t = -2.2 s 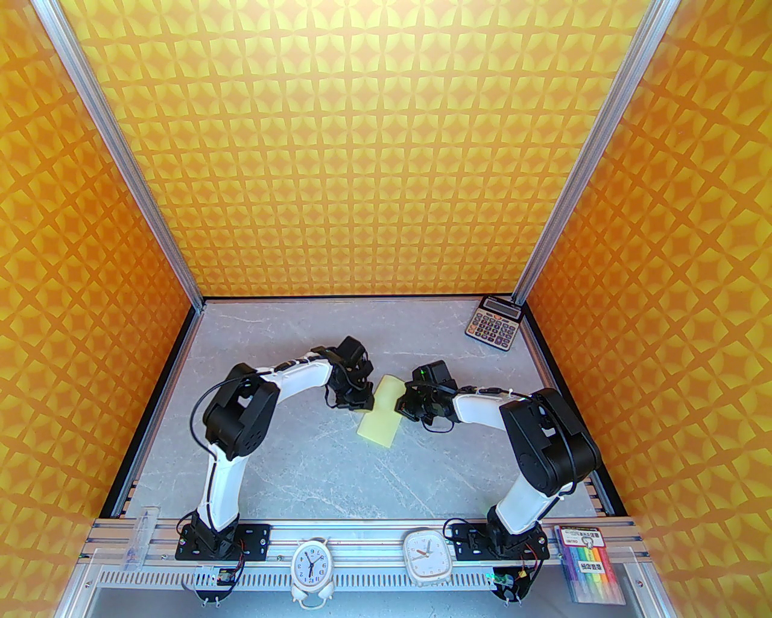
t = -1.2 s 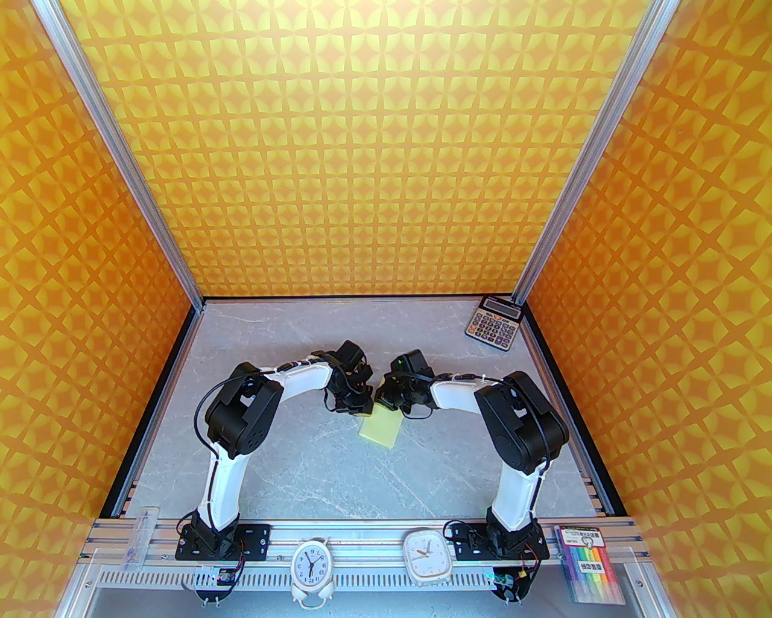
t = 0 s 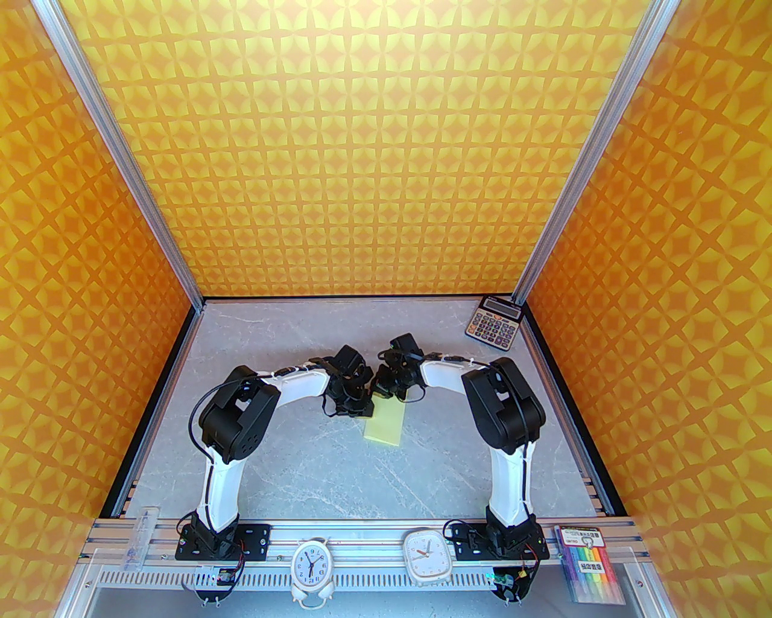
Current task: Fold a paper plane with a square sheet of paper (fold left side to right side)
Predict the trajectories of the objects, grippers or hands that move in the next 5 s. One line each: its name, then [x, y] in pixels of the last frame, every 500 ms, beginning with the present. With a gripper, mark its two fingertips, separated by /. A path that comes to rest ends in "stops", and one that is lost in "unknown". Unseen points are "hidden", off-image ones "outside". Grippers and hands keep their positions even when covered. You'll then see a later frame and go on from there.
left gripper: [370, 404]/[370, 390] [373, 407]/[372, 393] [373, 410]/[373, 395] [373, 411]/[373, 396] [368, 418]/[368, 403] [373, 427]/[371, 414] [377, 442]/[376, 429] [378, 429]/[376, 416] [377, 404]/[374, 390] [376, 410]/[375, 396] [377, 413]/[376, 399]
right gripper: [373, 385]/[378, 377] [380, 373]/[384, 366] [379, 384]/[383, 376] [375, 401]/[380, 391] [374, 402]/[379, 392] [374, 402]/[379, 392] [374, 401]/[379, 392] [379, 398]/[383, 388] [391, 403]/[395, 394] [402, 427]/[405, 417] [403, 433]/[406, 423]

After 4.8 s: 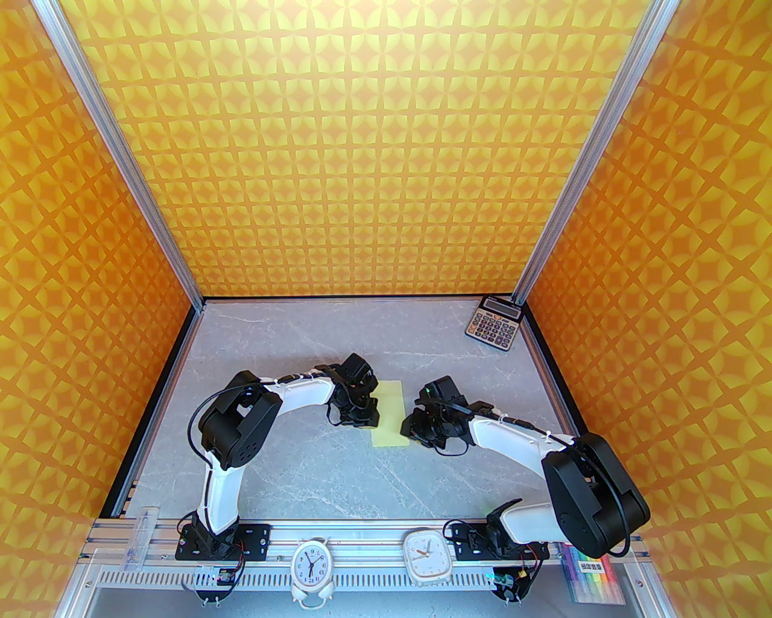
right gripper: [402, 431]/[405, 421] [404, 437]/[408, 426] [404, 437]/[408, 426] [398, 432]/[402, 421] [394, 425]/[397, 414] [391, 417]/[394, 407] [388, 410]/[392, 401] stops

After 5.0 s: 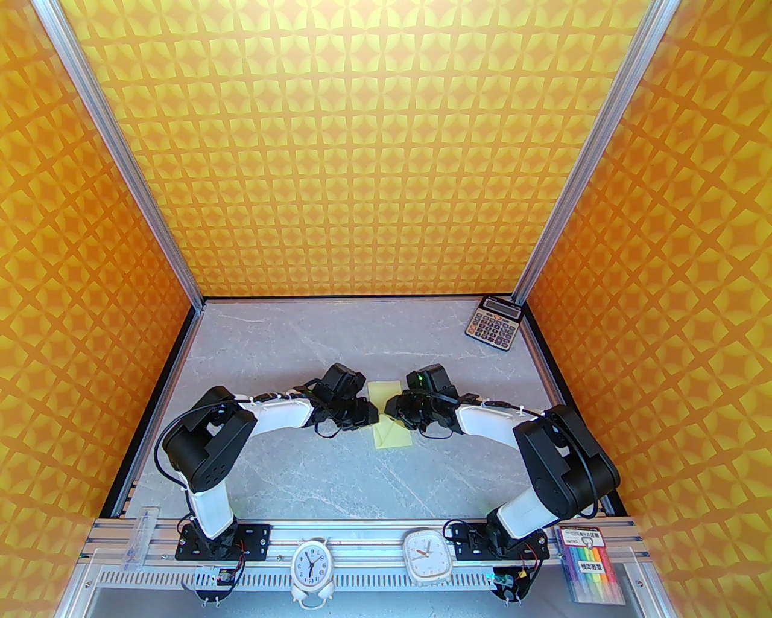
left gripper: [376, 416]/[372, 406] [374, 414]/[368, 397] [375, 409]/[368, 391] [374, 410]/[368, 393] [374, 410]/[370, 395] [375, 409]/[371, 394] [372, 408]/[369, 393] [372, 406]/[368, 390] [373, 407]/[369, 391] stops
right gripper: [386, 412]/[390, 402] [386, 412]/[390, 402] [392, 418]/[396, 407] [397, 433]/[401, 422] stops

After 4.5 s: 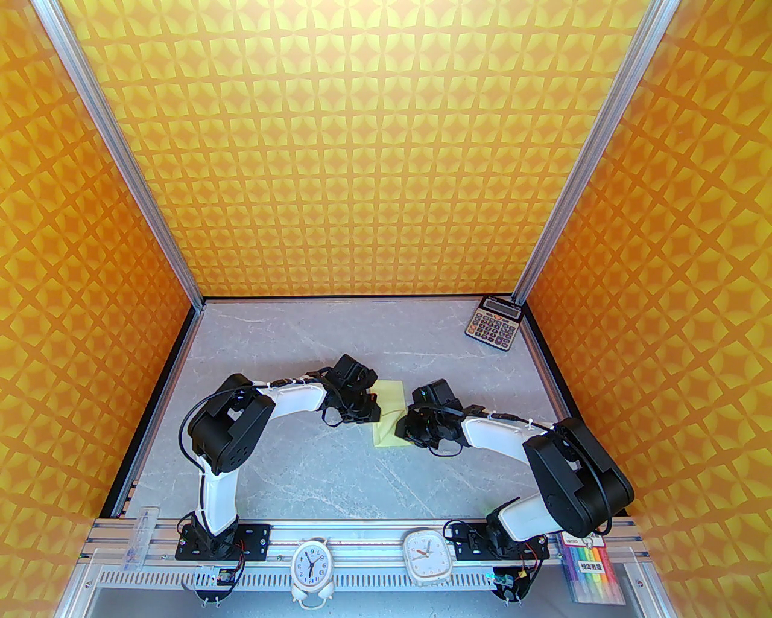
right gripper: [396, 433]/[399, 422] [396, 433]/[399, 422] [396, 433]/[399, 422] [396, 433]/[399, 422] [396, 433]/[399, 422] [396, 433]/[399, 422] [396, 433]/[399, 422] [390, 427]/[392, 416] [379, 435]/[382, 424] stops

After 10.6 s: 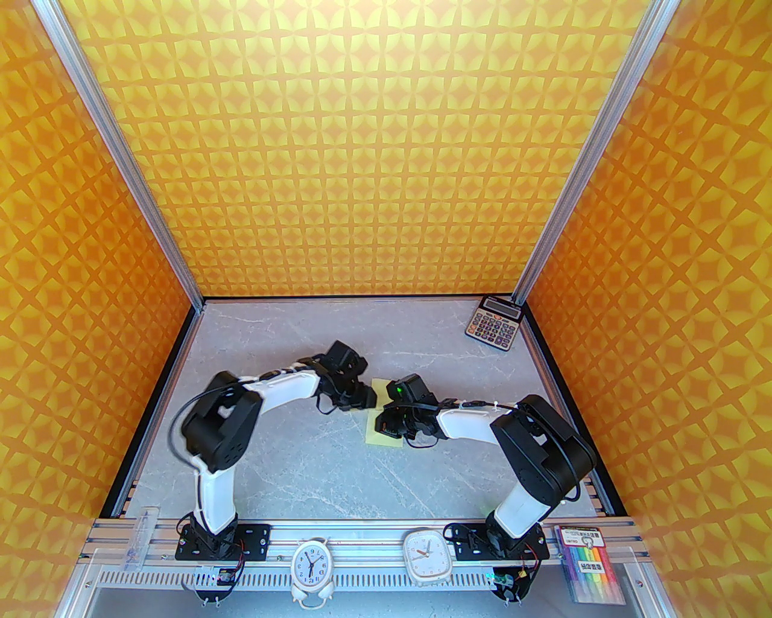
left gripper: [374, 400]/[369, 389] [372, 408]/[368, 396] [370, 417]/[367, 404] [370, 424]/[367, 410] [373, 425]/[371, 410] stops
right gripper: [376, 429]/[379, 418] [376, 429]/[379, 418] [376, 429]/[379, 418] [379, 427]/[381, 416] [390, 416]/[393, 406] [402, 403]/[406, 393] [406, 400]/[409, 392] [394, 417]/[397, 407] [403, 411]/[406, 401] [410, 407]/[414, 397] [403, 420]/[407, 410]

